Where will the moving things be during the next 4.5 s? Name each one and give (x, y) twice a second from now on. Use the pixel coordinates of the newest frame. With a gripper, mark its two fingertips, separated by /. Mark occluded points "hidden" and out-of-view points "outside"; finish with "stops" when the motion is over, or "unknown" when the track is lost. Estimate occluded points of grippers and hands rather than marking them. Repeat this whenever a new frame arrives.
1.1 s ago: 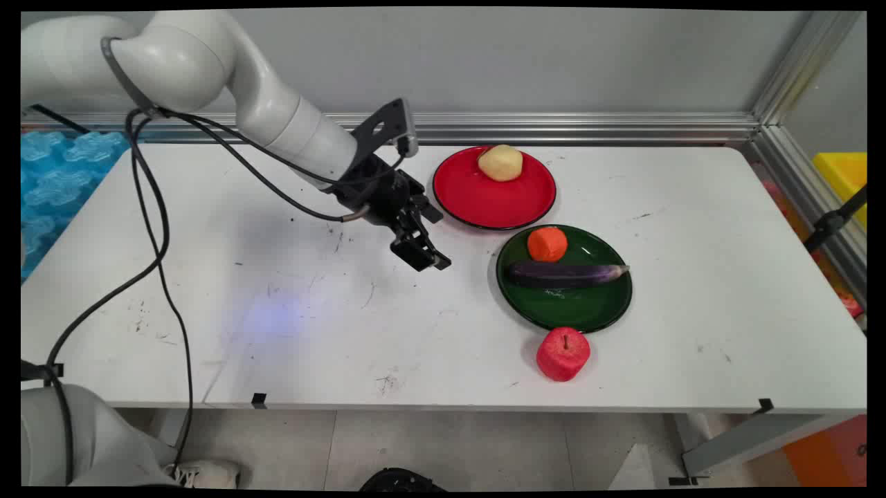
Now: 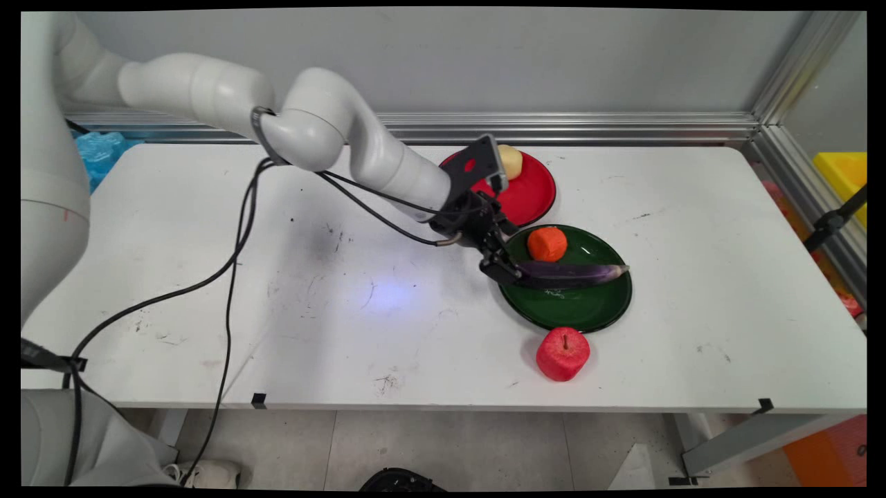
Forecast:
purple eggplant: (563, 275) (563, 273) (563, 272) (564, 268) (562, 239) (540, 201) (517, 180) (502, 182) (487, 184) (487, 188)
black robot gripper: (519, 278)/(515, 232) (525, 280)/(521, 241) (531, 282)/(527, 250) (537, 282)/(533, 257) (526, 250)/(524, 230) (504, 212)/(503, 192) (485, 191)/(484, 172) (472, 192)/(471, 173) (459, 192)/(458, 174) (458, 200)/(458, 170)

